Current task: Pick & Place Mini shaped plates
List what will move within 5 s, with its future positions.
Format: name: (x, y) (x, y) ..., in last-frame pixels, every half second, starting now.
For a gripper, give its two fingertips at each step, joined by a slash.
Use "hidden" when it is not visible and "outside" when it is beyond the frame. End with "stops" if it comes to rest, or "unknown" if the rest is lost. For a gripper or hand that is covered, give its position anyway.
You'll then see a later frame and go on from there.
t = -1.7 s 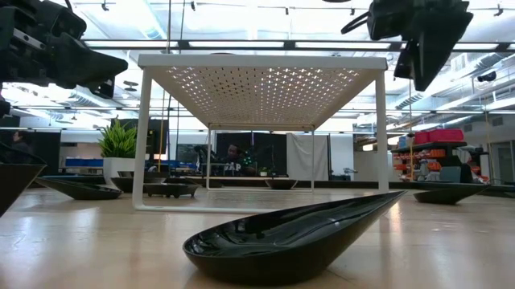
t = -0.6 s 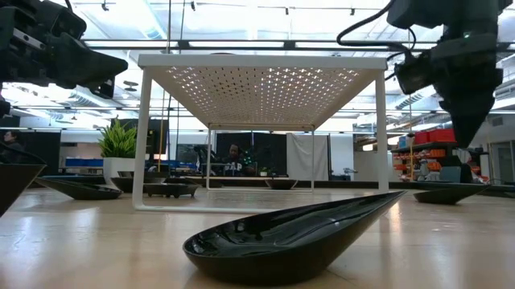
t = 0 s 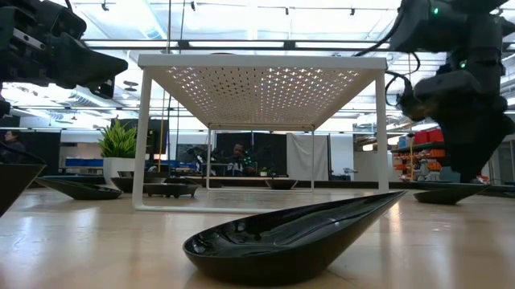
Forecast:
black teardrop mini plate: (447, 193) (448, 193) (450, 193) (452, 194) (448, 193) (446, 193) (446, 193) (446, 193) (448, 194) (448, 193) (436, 160)
robot's right gripper: (456, 172)/(469, 178) (450, 191)/(468, 195) (460, 201)/(473, 203) (466, 202)/(471, 202) (460, 191)/(464, 192) (450, 176)/(453, 178) (446, 183)/(457, 187) (450, 196)/(461, 199) (456, 199)/(459, 199) (456, 193)/(457, 193) (442, 162)/(442, 163)

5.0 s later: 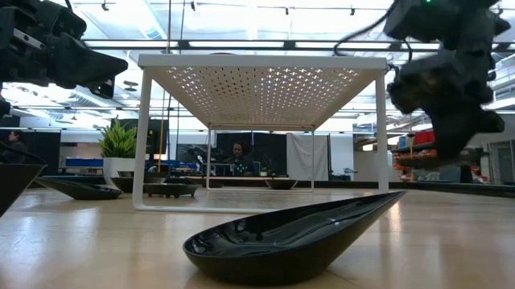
black teardrop mini plate: (436, 160) (407, 104) (378, 47) hidden hidden hidden hidden hidden hidden hidden hidden
robot's right gripper: (442, 162)/(442, 163) (443, 99)/(443, 99) (383, 56)/(383, 56) (342, 75)/(342, 75) (327, 87)/(327, 88) (319, 88)/(319, 88) (315, 84)/(315, 84) (305, 65)/(305, 65) (306, 84)/(306, 84) stops

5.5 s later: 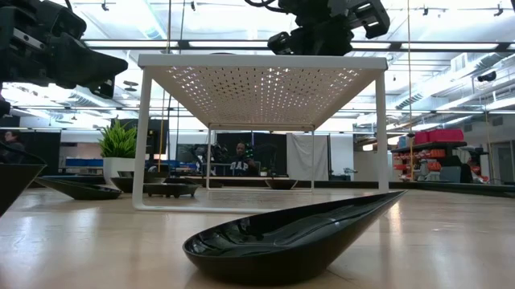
robot's right gripper: (309, 83)/(300, 85) (309, 53)/(301, 57) (348, 51)/(338, 55) (402, 79)/(391, 83) (433, 98)/(422, 103) (494, 130)/(478, 135) (486, 136)/(485, 141) (497, 136)/(502, 140) outside outside (465, 112)/(452, 119)

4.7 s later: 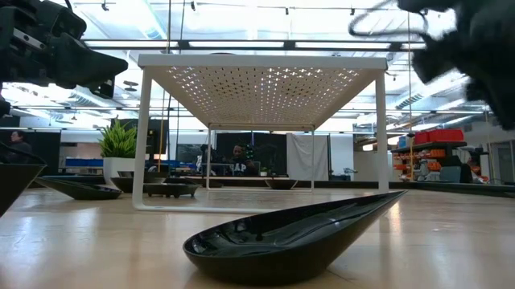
robot's right gripper: (513, 123)/(512, 129) (455, 125)/(443, 131) (474, 140)/(461, 147) (481, 146)/(467, 154) outside/(513, 169) outside/(511, 189) outside outside outside outside outside

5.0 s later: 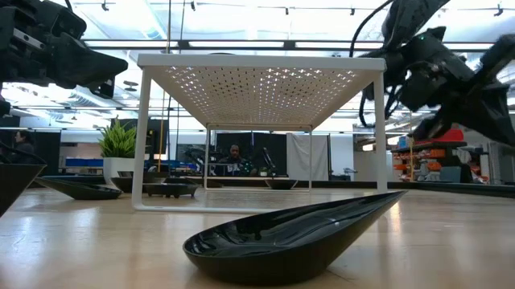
black shallow mini plate: hidden (428, 96) (310, 58) hidden hidden hidden hidden hidden hidden hidden hidden
robot's right gripper: outside (421, 88)/(421, 88) (318, 57)/(318, 57) (307, 91)/(307, 91) (311, 100)/(311, 100) (310, 99)/(312, 102) (306, 90)/(313, 97) (312, 60)/(317, 69) (355, 35)/(355, 47) (454, 89)/(447, 99) outside

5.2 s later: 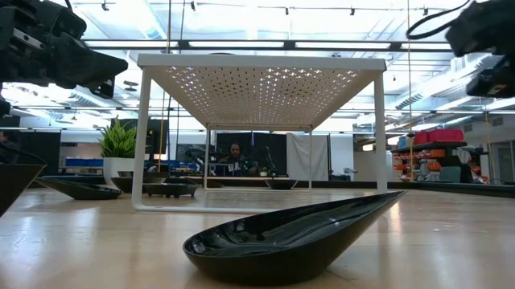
black angular mini bowl: hidden hidden hidden hidden hidden hidden hidden hidden (236, 20) (233, 37) (222, 43)
robot's right gripper: outside outside outside outside outside outside (499, 23)/(499, 23) (344, 6)/(345, 7) (258, 27)/(258, 27) (250, 50)/(250, 50) (243, 56)/(243, 56)

